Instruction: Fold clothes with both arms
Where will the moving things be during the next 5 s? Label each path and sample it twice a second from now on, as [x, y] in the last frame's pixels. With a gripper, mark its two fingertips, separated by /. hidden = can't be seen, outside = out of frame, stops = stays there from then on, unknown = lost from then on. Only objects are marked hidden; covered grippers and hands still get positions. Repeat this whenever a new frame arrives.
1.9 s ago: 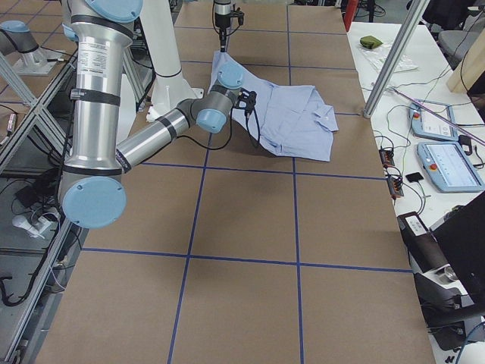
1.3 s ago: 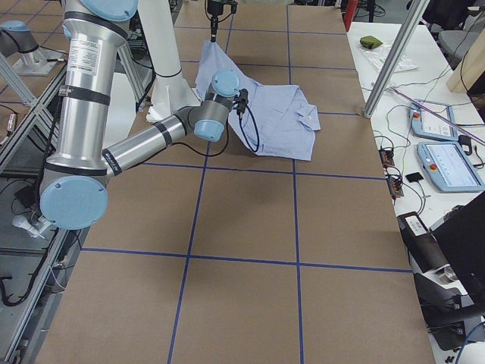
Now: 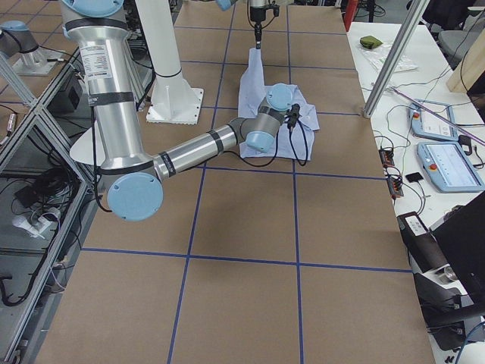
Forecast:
robot's left gripper: [257, 49]/[257, 49] [277, 57]/[277, 57] [287, 65]/[287, 65] [290, 71]/[290, 71] [292, 73]/[292, 73] [293, 73]/[293, 73] [295, 65]/[297, 69] stops
robot's right gripper: [261, 119]/[261, 119] [285, 120]/[285, 120] [297, 124]/[297, 124] [296, 135]/[296, 136] [296, 138]/[296, 139] [300, 136]/[297, 144] [297, 131]/[291, 149] [267, 137]/[261, 154] [255, 144]/[250, 161] [255, 146]/[251, 160] [253, 152]/[252, 155]

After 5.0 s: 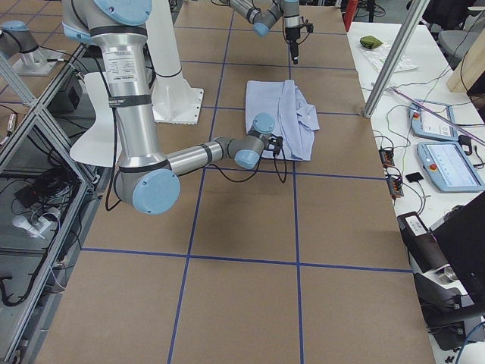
light blue shirt: [280, 121] [274, 124] [260, 130] [246, 133] [236, 135] [233, 136] [233, 136] [233, 136] [233, 136] [236, 134] [244, 128]
robot's left gripper: [294, 61]/[295, 65] [295, 60]/[297, 64] [297, 58]/[299, 62] [297, 58]/[299, 62] [289, 57]/[291, 60] [258, 73]/[261, 76] [240, 88]/[244, 92] [240, 91]/[244, 96] [242, 92]/[246, 95] [244, 94]/[245, 96] [254, 90]/[254, 91]
robot's right gripper: [253, 153]/[252, 155] [246, 151]/[246, 152] [216, 142]/[216, 142] [185, 130]/[185, 131] [198, 113]/[196, 126] [231, 98]/[229, 119] [241, 93]/[239, 114] stops

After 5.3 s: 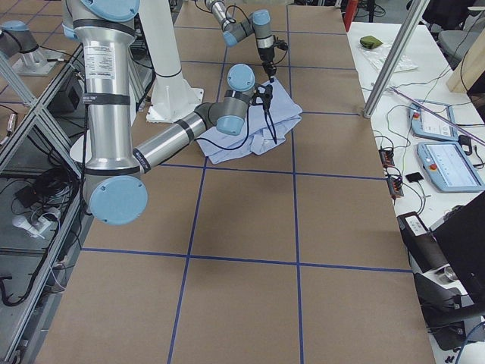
light blue shirt: [249, 124] [259, 121] [269, 119] [277, 116] stops
robot's left gripper: [271, 83]/[271, 83] [300, 84]/[300, 84] [318, 89]/[318, 89] [322, 90]/[322, 90] [319, 87]/[324, 88] [307, 74]/[312, 77] [294, 62]/[298, 65] stops
robot's right gripper: [246, 95]/[243, 116] [249, 95]/[245, 117] [251, 96]/[247, 118] [252, 99]/[249, 120] [258, 100]/[254, 121] [268, 93]/[263, 112] [272, 93]/[270, 108] [274, 99]/[274, 110] [272, 107]/[273, 115] [270, 112]/[273, 120] [270, 116]/[274, 123]

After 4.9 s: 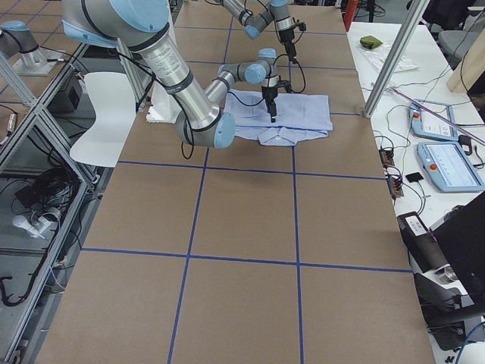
robot's left gripper: [292, 62]/[295, 65] [292, 62]/[295, 65] [292, 63]/[295, 65] [293, 62]/[296, 65] [286, 64]/[289, 65] [261, 73]/[265, 75] [241, 85]/[246, 88] [233, 88]/[237, 92] [229, 90]/[233, 94] stops
robot's right gripper: [270, 115]/[273, 122] [273, 120]/[277, 127] [274, 132]/[279, 140] [274, 143]/[281, 151] [269, 124]/[276, 134] [260, 108]/[265, 121] [254, 101]/[257, 115] [252, 99]/[254, 113] stops

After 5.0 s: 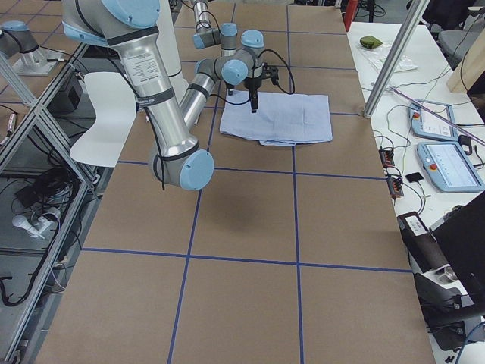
robot's right gripper: [251, 98]/[254, 112] [251, 98]/[254, 112] [251, 98]/[253, 112] [247, 96]/[247, 110] [239, 100]/[234, 113] [232, 108]/[224, 120] [232, 116]/[223, 127] [233, 122]/[225, 133] stops

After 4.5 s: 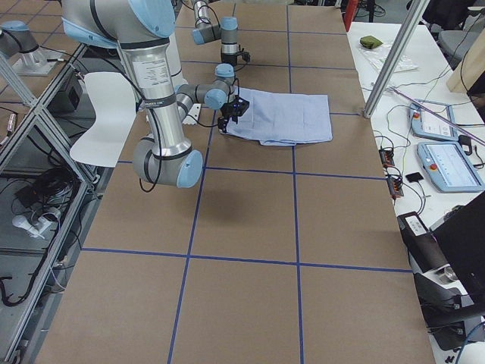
light blue shirt: [277, 118] [277, 118] [277, 118] [277, 117] [278, 116] [274, 114] [261, 110] [248, 106] [244, 105] [247, 105] [252, 105]
robot's left gripper: [230, 91]/[230, 91] [230, 92]/[231, 92] [230, 92]/[231, 92] [231, 92]/[231, 92] [230, 90]/[230, 90] [228, 81]/[228, 82] [221, 70]/[221, 70] [207, 56]/[207, 56] [202, 55]/[202, 55] [217, 57]/[217, 57] [241, 59]/[241, 59]
robot's right gripper: [234, 122]/[225, 133] [233, 123]/[224, 134] [232, 124]/[224, 133] [230, 127]/[229, 129] [231, 121]/[230, 121] [227, 111]/[227, 112] [217, 97]/[216, 98] [207, 88]/[207, 88] [206, 84]/[206, 85] [223, 88]/[223, 89] [242, 91]/[242, 92]

